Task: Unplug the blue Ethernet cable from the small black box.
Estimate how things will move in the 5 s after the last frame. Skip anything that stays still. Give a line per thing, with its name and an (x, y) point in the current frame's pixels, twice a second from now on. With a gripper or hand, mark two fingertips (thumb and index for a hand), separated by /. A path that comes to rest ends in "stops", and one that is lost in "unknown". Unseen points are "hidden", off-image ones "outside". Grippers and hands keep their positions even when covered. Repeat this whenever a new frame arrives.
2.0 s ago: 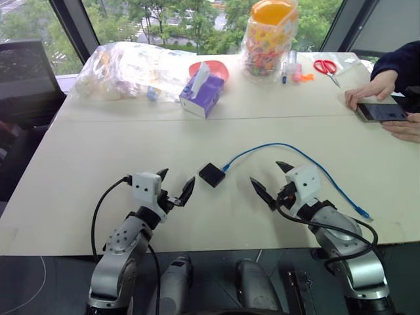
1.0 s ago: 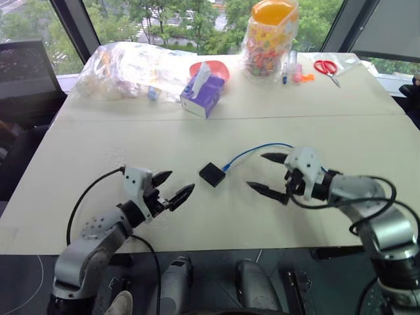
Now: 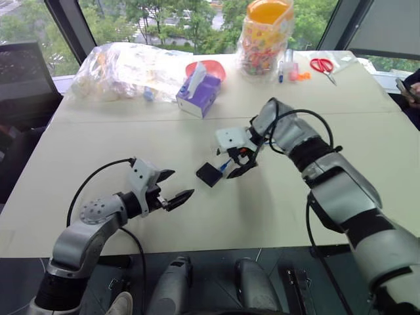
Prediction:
small black box: (209, 175) (201, 173) (197, 154) (201, 129) (202, 134) (203, 138) (202, 143) (199, 144) (197, 145) stops
blue Ethernet cable: (302, 155) (296, 154) (293, 152) (295, 155) (295, 157) (296, 159) (294, 161) (293, 163) (293, 165) stops
dark smartphone: (407, 90) (402, 91) (400, 93) (404, 94) stops
left gripper: (175, 171)/(194, 190) (171, 168)/(191, 185) (172, 157)/(193, 172) (180, 138)/(198, 150) (190, 134)/(205, 145) (199, 140)/(201, 144) (198, 144)/(200, 149) (194, 144)/(196, 150) (191, 144)/(193, 151) stops
right gripper: (217, 154)/(226, 178) (213, 162)/(218, 172) (213, 150)/(215, 154) (218, 127)/(219, 133) (219, 131)/(220, 138) (220, 134)/(220, 145) (217, 133)/(215, 161) (214, 138)/(213, 159) (211, 142)/(210, 158) (209, 146)/(208, 157) (211, 146)/(210, 152)
human hand on the left: (411, 87)/(410, 98) (399, 83)/(398, 95) (396, 84)/(395, 96) (401, 86)/(400, 98) (400, 86)/(399, 99) (401, 87)/(400, 100) (400, 87)/(399, 99) (400, 88)/(396, 98) (399, 89)/(392, 96) (399, 89)/(399, 102) (401, 87)/(398, 100)

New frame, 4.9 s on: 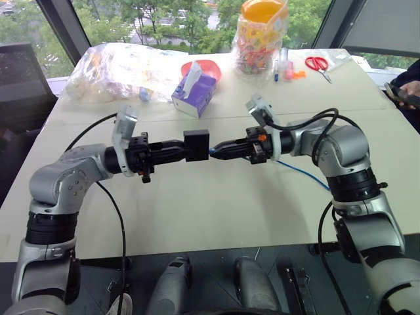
small black box: (196, 146) (193, 137) (196, 148) (197, 152) (198, 155) (198, 155) (198, 146) (198, 145) (198, 148) stops
blue Ethernet cable: (293, 167) (287, 165) (292, 169) (295, 172) (296, 174) (296, 173) (292, 172) (296, 177) (296, 177) (293, 176) (292, 175)
left gripper: (190, 145)/(192, 152) (187, 138)/(190, 144) (191, 149)/(193, 155) (192, 154)/(194, 159) (192, 155)/(194, 162) (192, 155)/(194, 162) (192, 148)/(195, 154) (192, 146)/(194, 154) (192, 148)/(194, 156) (194, 151)/(196, 157) (194, 151)/(196, 158)
right gripper: (212, 148)/(210, 155) (209, 137)/(208, 142) (214, 146)/(213, 152) (216, 152)/(216, 157) (217, 155)/(215, 161) (217, 156)/(215, 162) (217, 147)/(216, 152) (220, 156)/(221, 165) (218, 154)/(219, 163) (217, 146)/(217, 156) (214, 148)/(215, 158)
human hand on the left: (401, 87)/(400, 102) (400, 85)/(390, 94) (400, 87)/(398, 99) (401, 87)/(401, 100) (401, 87)/(400, 99) (400, 87)/(399, 99) (401, 88)/(395, 96) (402, 86)/(400, 98) stops

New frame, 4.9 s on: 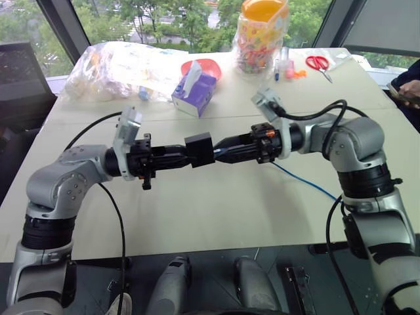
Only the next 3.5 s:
small black box: (200, 150) (200, 151) (199, 153) (196, 154) (201, 147) (205, 140) (206, 137) (211, 148)
blue Ethernet cable: (292, 175) (292, 175) (297, 176) (300, 168) (304, 158) (310, 155) stops
left gripper: (194, 150)/(196, 157) (194, 152)/(196, 158) (194, 153)/(196, 160) (190, 153)/(192, 160) (196, 147)/(198, 153) (201, 142)/(203, 146) (203, 139)/(206, 143) (186, 139)/(205, 153)
right gripper: (214, 147)/(215, 158) (214, 150)/(215, 157) (222, 157)/(221, 162) (225, 141)/(225, 145) (231, 123)/(232, 127) (261, 95)/(243, 112) (271, 139)/(249, 143) (275, 135)/(251, 142)

